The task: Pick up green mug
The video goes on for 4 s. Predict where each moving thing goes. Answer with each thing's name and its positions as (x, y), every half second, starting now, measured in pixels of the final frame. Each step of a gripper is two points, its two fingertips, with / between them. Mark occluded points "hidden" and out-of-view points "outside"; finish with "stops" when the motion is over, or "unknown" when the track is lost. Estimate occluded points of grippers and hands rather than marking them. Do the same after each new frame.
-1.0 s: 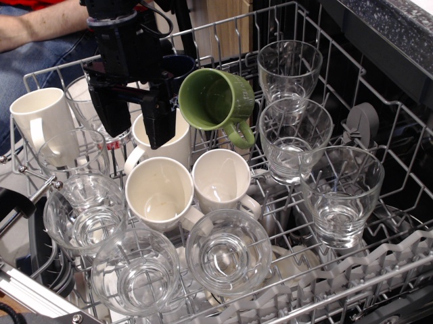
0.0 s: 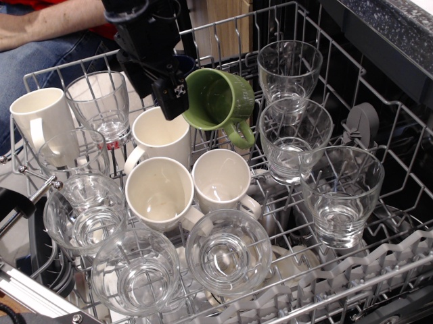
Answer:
green mug: (219, 103) (219, 103) (219, 103) (219, 103) (219, 103) (221, 99) (223, 95) (225, 69) (233, 28)
black robot gripper: (146, 96)/(176, 116) (167, 92)/(198, 117) (188, 88)/(219, 118) (186, 90)/(205, 109) (194, 88)/(200, 94) (200, 85)/(207, 91) (206, 82)/(214, 88) outside outside

